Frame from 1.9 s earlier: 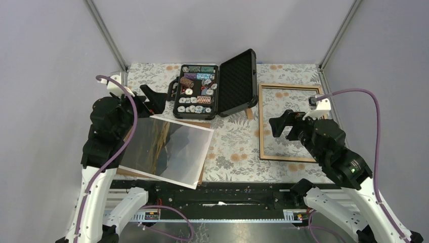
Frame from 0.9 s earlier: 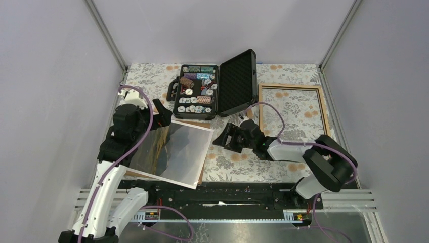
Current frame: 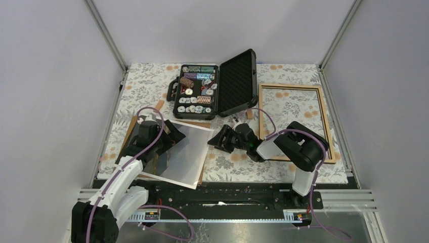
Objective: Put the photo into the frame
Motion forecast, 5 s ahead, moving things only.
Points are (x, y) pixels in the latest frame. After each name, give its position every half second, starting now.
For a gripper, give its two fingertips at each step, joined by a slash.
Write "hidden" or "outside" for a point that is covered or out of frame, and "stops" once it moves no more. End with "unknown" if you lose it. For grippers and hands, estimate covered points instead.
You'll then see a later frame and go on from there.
clear glass sheet: (168, 150) (168, 150) (168, 150) (169, 140) (202, 98) (278, 82) (292, 113) (293, 117) (294, 120) stops
robot's left gripper: (171, 146)/(184, 136) (172, 153)/(185, 142) (173, 152)/(185, 141) (170, 133)/(183, 125) (150, 111)/(168, 106) (153, 115)/(171, 111) (154, 119)/(173, 116) (155, 121)/(175, 119) stops
robot's right gripper: (208, 142)/(214, 146) (207, 142)/(211, 146) (203, 143)/(205, 145) (204, 142)/(204, 142) (233, 97)/(233, 97) (311, 74)/(311, 74) (323, 99)/(323, 99) (315, 121)/(315, 121) (314, 130)/(314, 130) (313, 131)/(313, 131) (311, 134)/(311, 134)

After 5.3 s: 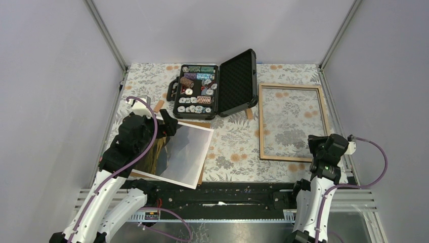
wooden picture frame: (294, 123) (294, 123) (294, 123) (294, 123) (294, 123) (294, 123) (294, 123) (294, 122) (293, 118) (293, 114) (293, 113)
robot's right gripper: (310, 136)/(310, 136) (311, 137)/(311, 137) (310, 139)/(310, 139) (309, 140)/(309, 140) (308, 142)/(308, 142) (307, 144)/(307, 144) (306, 147)/(306, 147) (307, 149)/(307, 149) (304, 138)/(304, 144) (303, 128)/(304, 136) (308, 129)/(308, 133)

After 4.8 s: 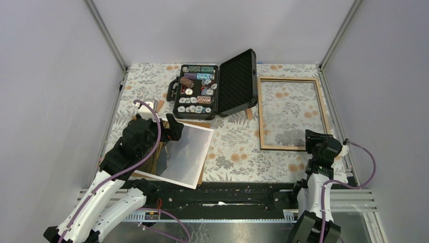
clear glass sheet: (293, 113) (294, 112) (294, 112) (294, 112) (294, 112) (294, 112) (295, 109) (298, 95) (298, 82) (294, 106) (294, 112)
robot's right gripper: (307, 130)/(307, 133) (311, 123)/(311, 128) (314, 118)/(313, 125) (307, 121)/(308, 130) (307, 125)/(308, 129) (312, 121)/(312, 121) (320, 102)/(320, 102) (332, 70)/(332, 70) (322, 66)/(322, 66) (308, 112)/(308, 112) (310, 121)/(310, 121)

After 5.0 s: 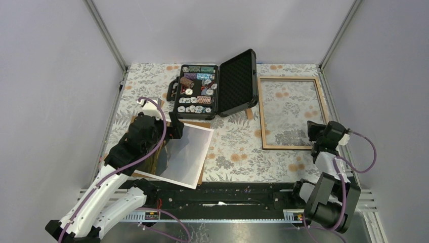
clear glass sheet: (294, 112) (294, 112) (294, 112) (294, 112) (294, 112) (294, 107) (295, 100) (296, 98) (294, 109) stops
robot's right gripper: (310, 121)/(310, 121) (310, 124)/(310, 124) (309, 127)/(309, 127) (306, 125)/(305, 130) (303, 125)/(303, 125) (315, 99)/(315, 99) (326, 70)/(326, 70) (312, 93)/(312, 93) (304, 116)/(304, 116) (306, 121)/(306, 121) (305, 123)/(305, 123)

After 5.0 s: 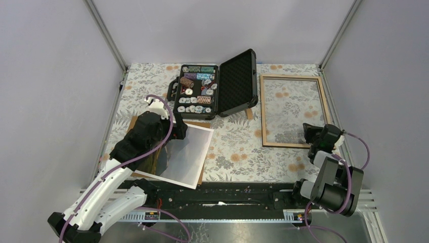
clear glass sheet: (295, 110) (295, 110) (297, 108) (301, 104) (305, 100) (303, 86) (300, 80) (292, 105) stops
robot's left gripper: (167, 125)/(187, 126) (168, 125)/(187, 126) (168, 125)/(187, 126) (174, 128)/(193, 130) (185, 129)/(202, 131) (190, 130)/(207, 132) (190, 131)/(208, 133) stops
robot's right gripper: (305, 123)/(305, 123) (306, 125)/(306, 125) (303, 126)/(303, 128) (301, 122)/(301, 126) (316, 93)/(316, 93) (307, 73)/(307, 73) (307, 68)/(307, 68) (302, 102)/(302, 102) (303, 111)/(303, 111) (301, 116)/(301, 116) (303, 117)/(303, 117)

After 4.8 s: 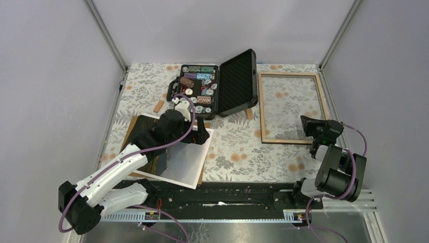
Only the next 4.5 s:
robot's right gripper: (303, 116)/(303, 116) (303, 117)/(303, 117) (304, 117)/(304, 117) (304, 118)/(304, 118) (303, 119)/(303, 119) (302, 122)/(302, 122) (301, 119)/(300, 131) (296, 116)/(300, 133) (286, 125)/(299, 139) (257, 122)/(274, 124)

